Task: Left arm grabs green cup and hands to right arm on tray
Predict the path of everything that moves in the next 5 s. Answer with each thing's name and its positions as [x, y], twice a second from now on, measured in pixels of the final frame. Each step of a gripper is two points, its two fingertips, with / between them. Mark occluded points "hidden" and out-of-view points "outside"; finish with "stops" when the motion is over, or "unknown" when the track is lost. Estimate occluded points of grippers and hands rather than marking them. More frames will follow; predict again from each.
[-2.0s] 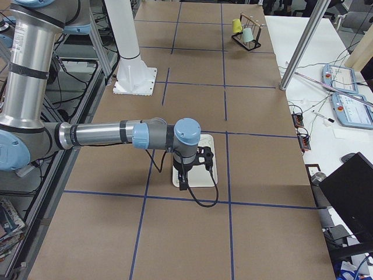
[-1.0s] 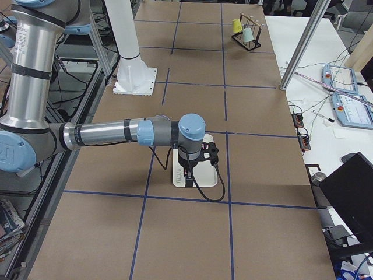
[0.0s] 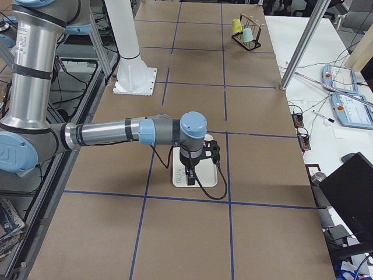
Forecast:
pale green cup: [248, 35] [248, 35] [248, 35] [248, 35] [248, 35] [248, 35] [248, 34] [249, 32] [249, 29] [246, 15] [240, 23]
robot's left gripper: outside/[231, 4] [245, 13]/[240, 18] [250, 19]/[245, 25] [250, 26]/[246, 32] [249, 28]/[245, 34] [249, 29]/[245, 35] [248, 30]/[245, 36] [249, 31]/[246, 36] [249, 27]/[247, 30] [246, 13]/[244, 16] [240, 19]/[239, 21]
robot's right gripper: [187, 163]/[189, 183] [187, 164]/[189, 183] [187, 164]/[189, 183] [187, 164]/[189, 183] [186, 164]/[189, 183] [186, 164]/[189, 184] [186, 164]/[189, 184] [186, 164]/[189, 184] [186, 164]/[189, 184] [187, 164]/[189, 183] [193, 148]/[196, 168]

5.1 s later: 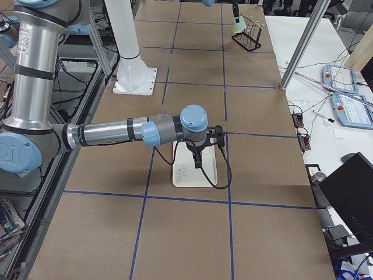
pale green cup: [240, 24] [231, 30] [223, 36] [213, 40] [204, 40] [194, 41] [189, 41] [186, 41] stops
robot's left gripper: [238, 21]/[238, 23] [232, 33]/[233, 33] [223, 37]/[224, 35] [211, 41]/[211, 36] [200, 43]/[200, 38] [192, 43]/[192, 36] [185, 41]/[185, 33] stops
robot's right gripper: [196, 145]/[198, 164] [206, 119]/[209, 137] [209, 94]/[210, 112] [206, 72]/[208, 89] [196, 51]/[196, 67] [189, 40]/[189, 54] [190, 37]/[190, 51] [190, 34]/[190, 48] [188, 33]/[188, 47] stops

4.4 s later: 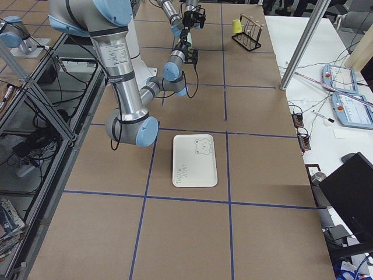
pale green cup: [186, 40] [186, 40] [186, 40] [186, 40] [186, 40] [187, 40] [187, 41] [191, 44] [196, 50] [208, 72] [213, 93]
robot's left gripper: [184, 43]/[185, 35] [184, 43]/[185, 35] [184, 43]/[185, 35] [184, 43]/[185, 35] [185, 43]/[185, 35] [185, 42]/[185, 34] [186, 43]/[187, 32] [195, 42]/[197, 31] [211, 48]/[213, 41] [221, 45]/[223, 45] [223, 30]/[222, 35]
robot's right gripper: [187, 31]/[187, 45] [188, 31]/[187, 45] [188, 31]/[187, 44] [187, 34]/[187, 40] [187, 34]/[187, 40] [187, 35]/[187, 39] [187, 37]/[187, 38] [187, 37]/[187, 38] [196, 46]/[196, 47] [211, 68]/[211, 68] [215, 87]/[214, 88]

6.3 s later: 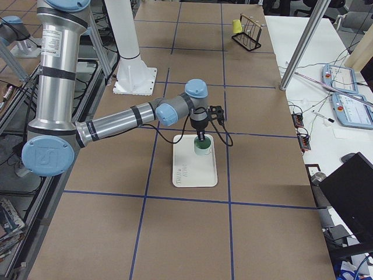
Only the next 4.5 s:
pale green cup: [202, 146] [201, 150] [200, 153] [200, 155] stops
robot's right gripper: [201, 141]/[201, 141] [200, 147]/[200, 147] [201, 148]/[201, 148] [200, 150]/[200, 151] [199, 144]/[200, 154] [198, 141]/[202, 157] [182, 163]/[185, 181] [176, 168]/[178, 188] stops

